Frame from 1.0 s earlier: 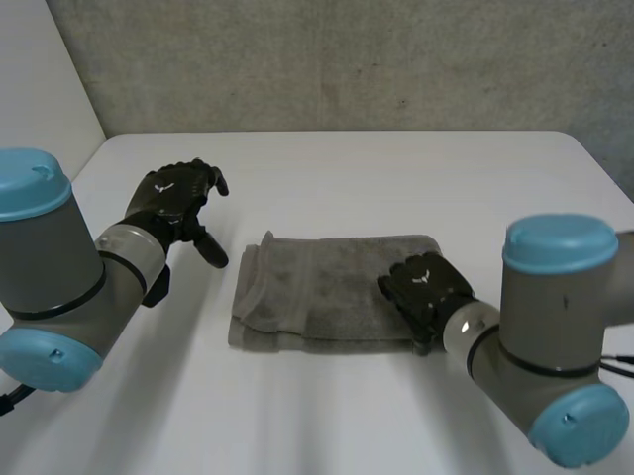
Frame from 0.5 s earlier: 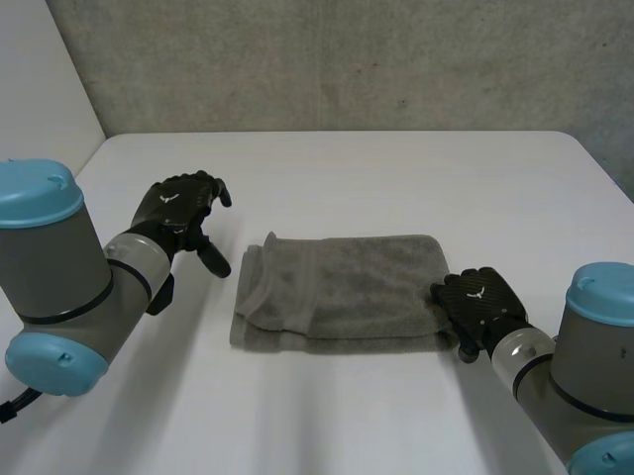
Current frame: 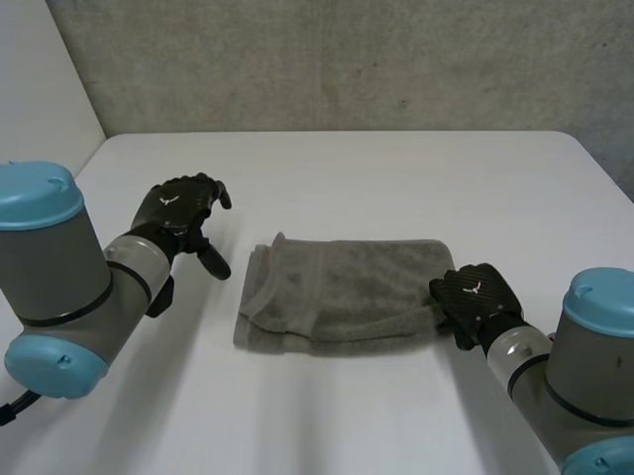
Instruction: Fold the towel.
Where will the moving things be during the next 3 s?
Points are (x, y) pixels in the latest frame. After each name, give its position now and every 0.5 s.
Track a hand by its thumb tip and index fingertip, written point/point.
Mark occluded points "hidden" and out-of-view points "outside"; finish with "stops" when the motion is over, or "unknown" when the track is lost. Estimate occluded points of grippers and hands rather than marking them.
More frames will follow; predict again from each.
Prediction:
gray towel: (345, 295) (311, 291) (290, 301) (294, 303) (290, 304) (283, 307) (283, 307)
left robot hand: (226, 276)/(228, 207) (221, 226)/(220, 153) (232, 229)/(229, 157) (279, 281)/(283, 209) (287, 315)/(292, 245) (251, 317)/(257, 250) (245, 277)/(255, 206)
right robot hand: (462, 344)/(434, 291) (318, 303)/(288, 255) (274, 347)/(235, 282) (350, 335)/(322, 247) (359, 336)/(341, 253) (330, 333)/(309, 247) (333, 303)/(310, 211)

